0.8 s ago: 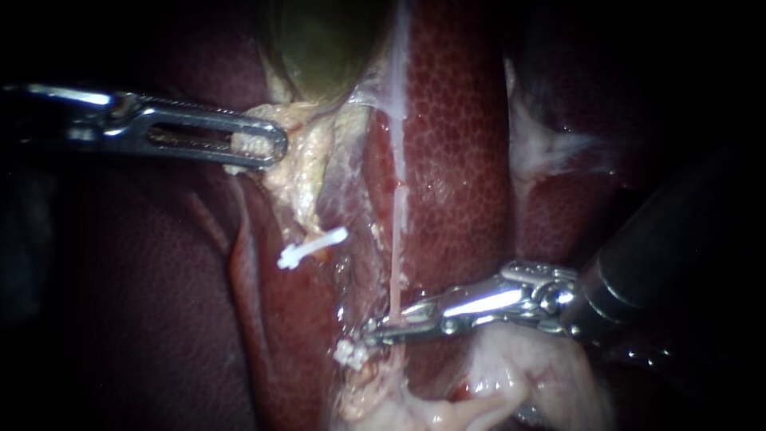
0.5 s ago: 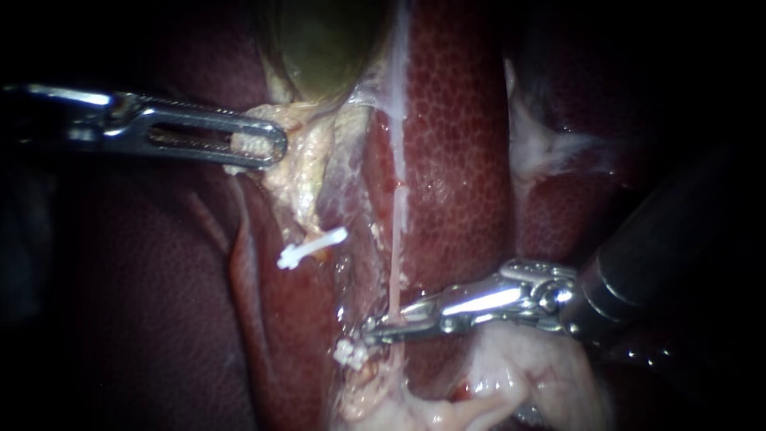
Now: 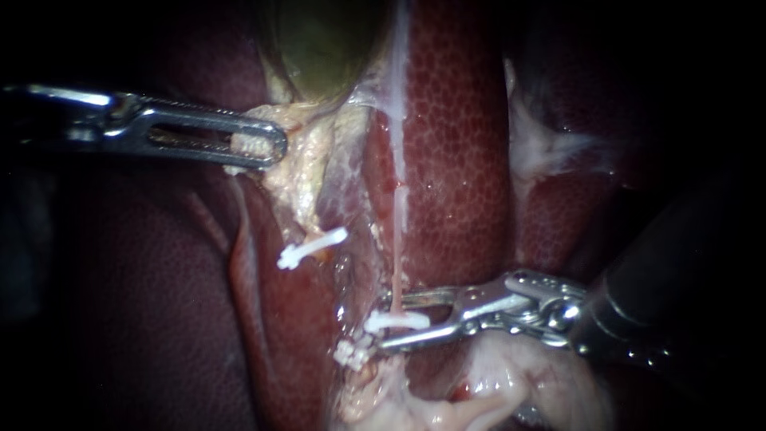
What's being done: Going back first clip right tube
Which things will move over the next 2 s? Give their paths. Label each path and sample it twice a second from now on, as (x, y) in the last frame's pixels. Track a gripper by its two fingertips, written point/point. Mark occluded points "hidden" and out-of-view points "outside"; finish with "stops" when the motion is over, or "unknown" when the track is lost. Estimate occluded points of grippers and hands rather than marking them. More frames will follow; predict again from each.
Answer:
gallbladder with clipped duct: (314, 105) (314, 105) (317, 107) (327, 111) (333, 113)
left gripper: (286, 141)/(281, 150) (287, 142)/(282, 150) (297, 149)/(293, 157) (326, 165)/(322, 173) (347, 175)/(342, 183)
right gripper: (382, 299)/(377, 346) (431, 242)/(429, 303) (466, 204)/(467, 275) (472, 198)/(475, 273) (472, 200)/(474, 274)

